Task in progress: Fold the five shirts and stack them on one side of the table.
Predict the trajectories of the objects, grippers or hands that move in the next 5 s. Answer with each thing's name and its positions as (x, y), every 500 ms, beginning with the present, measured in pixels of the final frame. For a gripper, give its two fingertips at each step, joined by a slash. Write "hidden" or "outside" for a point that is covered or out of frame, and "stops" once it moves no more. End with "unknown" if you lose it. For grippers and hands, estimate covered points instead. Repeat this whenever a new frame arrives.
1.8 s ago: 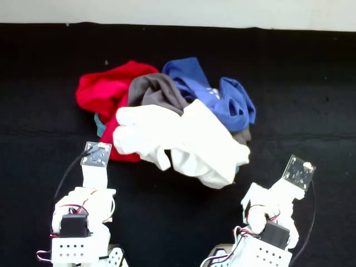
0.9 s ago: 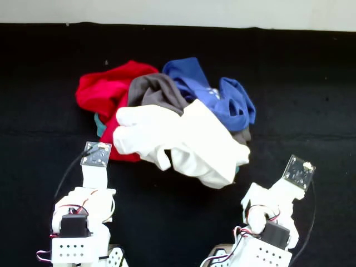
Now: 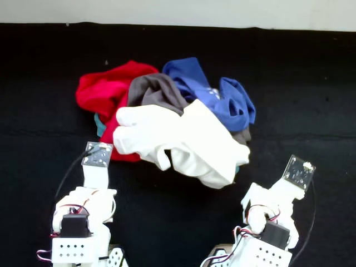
white shirt: (184, 142) (184, 142) (184, 142) (184, 142) (167, 147) (147, 151) (107, 151) (67, 151) (33, 151) (29, 150) (29, 150)
grey shirt: (178, 116) (178, 116) (178, 116) (178, 116) (172, 116) (167, 117) (166, 118) (166, 119) (166, 120) (167, 120) (129, 119)
blue shirt: (210, 97) (210, 97) (210, 97) (210, 97) (207, 100) (204, 102) (204, 102) (204, 103) (204, 103) (204, 103) (177, 112)
red shirt: (117, 107) (117, 107) (117, 107) (117, 107) (114, 106) (111, 105) (111, 105) (111, 105) (111, 105) (111, 105) (104, 100)
turquoise shirt: (172, 139) (172, 139) (172, 139) (172, 139) (177, 142) (181, 145) (181, 145) (181, 145) (181, 145) (181, 145) (171, 149)
left gripper: (97, 179)/(101, 179) (88, 159)/(94, 158) (77, 141)/(97, 137) (98, 148)/(145, 153) (102, 139)/(126, 141) (99, 132)/(106, 130) (68, 131)/(81, 123) (36, 129)/(57, 116) (34, 129)/(61, 113) (106, 132)/(136, 121) (82, 118)/(97, 113)
right gripper: (273, 189)/(277, 191) (273, 189)/(277, 191) (273, 189)/(277, 191) (273, 189)/(277, 191) (273, 189)/(277, 191) (272, 189)/(276, 191) (269, 187)/(274, 189) (266, 186)/(271, 187) (262, 183)/(268, 184) (272, 167)/(304, 165) (296, 149)/(344, 155)

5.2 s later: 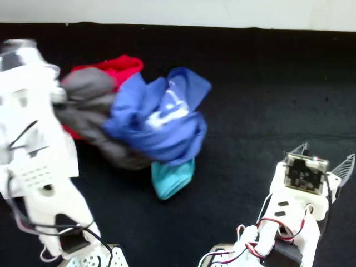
white shirt: (29, 150) (20, 158) (21, 159) stops
grey shirt: (103, 118) (24, 135) (29, 142) (29, 142) (29, 142) (29, 142) (28, 143) (27, 143) (25, 144) (23, 146) (21, 147)
blue shirt: (159, 117) (146, 128) (146, 128) (149, 128) (167, 117) (185, 107) (222, 115) (262, 128) (293, 138) (281, 130) (270, 122)
red shirt: (98, 97) (92, 96) (92, 96) (92, 96) (93, 97) (93, 97) (92, 97) (90, 97) (82, 94) (51, 80) (21, 67)
turquoise shirt: (164, 152) (164, 149) (164, 149) (165, 149) (167, 148) (170, 147) (169, 143) (166, 140) (149, 135) (77, 127) (6, 118)
left gripper: (55, 107)/(60, 105) outside outside outside outside (3, 132)/(24, 117) (39, 128)/(56, 116) (85, 122)/(96, 116) (121, 118)/(128, 115) outside outside
right gripper: (307, 143)/(354, 154) (272, 123)/(318, 124) (165, 127)/(199, 107) (131, 161)/(147, 143) (188, 117)/(199, 107) (245, 73)/(251, 71) outside outside outside outside (274, 47)/(280, 47)

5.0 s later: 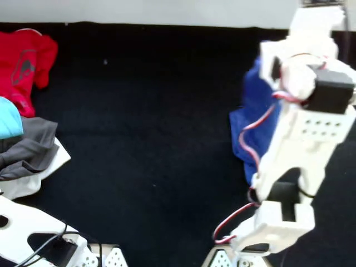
blue shirt: (270, 122) (241, 132) (218, 140) (218, 140) (218, 140) (218, 140) (221, 139) (224, 132) (209, 121) (175, 118) (196, 119)
left gripper: outside outside outside (48, 103)/(81, 94) (60, 136)/(92, 129) (44, 144)/(76, 135) (45, 145)/(76, 136) (48, 149)/(79, 141) (52, 154)/(82, 146) (52, 154)/(83, 146) (80, 146)/(112, 141)
right gripper: (274, 47)/(280, 47) (256, 39)/(290, 35) (262, 35)/(312, 31) (290, 71)/(325, 67) (210, 132)/(242, 115) (162, 169)/(178, 154) (173, 149)/(178, 146) (189, 100)/(194, 97) (186, 55)/(193, 52) (182, 23)/(190, 19) (255, 36)/(261, 35)

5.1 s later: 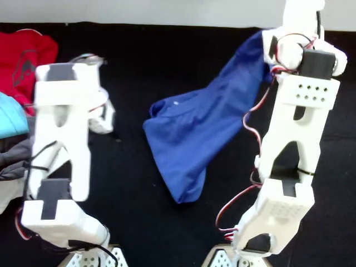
blue shirt: (203, 120) (210, 128) (211, 146) (178, 114) (170, 89) (169, 122) (167, 122) (171, 118) (174, 113) (172, 114) (171, 115)
left gripper: (87, 144)/(120, 140) (133, 132)/(163, 140) (149, 150)/(158, 154) (106, 103)/(112, 104) (72, 79)/(80, 80) (102, 120)/(107, 121) (78, 112)/(103, 115) (91, 115)/(108, 117) (105, 117)/(113, 118) (96, 107)/(120, 106) (130, 132)/(156, 138)
right gripper: (273, 41)/(279, 41) (300, 78)/(306, 80) (303, 124)/(308, 126) (298, 121)/(303, 123) (309, 82)/(319, 80) (274, 93)/(280, 93) (268, 77)/(274, 77) (268, 81)/(274, 81) (267, 86)/(273, 86) (267, 86)/(273, 86) (271, 92)/(277, 92)

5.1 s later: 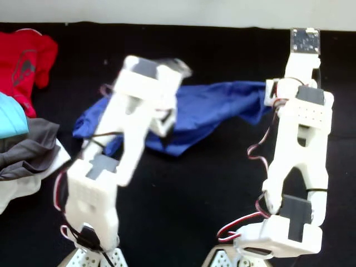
blue shirt: (171, 115) (171, 114) (170, 113) (170, 116) (173, 134) (174, 146) (172, 148) (170, 148) (168, 151) (170, 162) (171, 160)
left gripper: (139, 139)/(165, 147) (138, 130)/(157, 136) (138, 122)/(149, 125) (136, 120)/(141, 122) (128, 146)/(134, 148) (116, 168)/(122, 170) (102, 177)/(113, 182) (94, 173)/(108, 179) (88, 157)/(98, 160) (98, 145)/(123, 153) (118, 143)/(140, 150)
right gripper: (273, 93)/(279, 94) (274, 98)/(280, 99) (276, 102)/(281, 103) (275, 110)/(281, 112) (268, 134)/(273, 135) (261, 148)/(267, 150) (252, 157)/(258, 157) (240, 175)/(246, 174) (238, 188)/(246, 183) (241, 182)/(260, 169) (229, 156)/(253, 146)

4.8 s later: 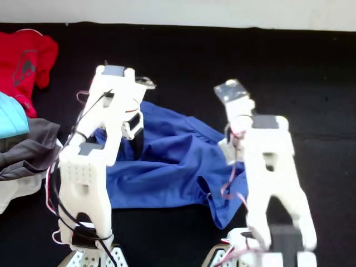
blue shirt: (171, 162) (170, 157) (175, 131) (178, 132) (178, 132) (178, 127) (178, 127) (178, 127) (178, 126) (175, 127) (171, 131)
left gripper: (113, 152)/(137, 160) (126, 129)/(145, 135) (114, 96)/(134, 97) (113, 125)/(137, 133) (120, 157)/(139, 166) (115, 154)/(136, 161) (117, 163)/(138, 173) (121, 165)/(140, 175) (119, 165)/(126, 169) (98, 159)/(103, 161) (79, 157)/(85, 159)
right gripper: (232, 162)/(258, 152) (224, 146)/(245, 137) (235, 98)/(242, 97) (252, 100)/(269, 98) (258, 108)/(281, 105) (257, 146)/(283, 141) (253, 166)/(281, 160) (252, 170)/(281, 164) (248, 177)/(275, 171) (234, 180)/(259, 175) (231, 181)/(245, 178)

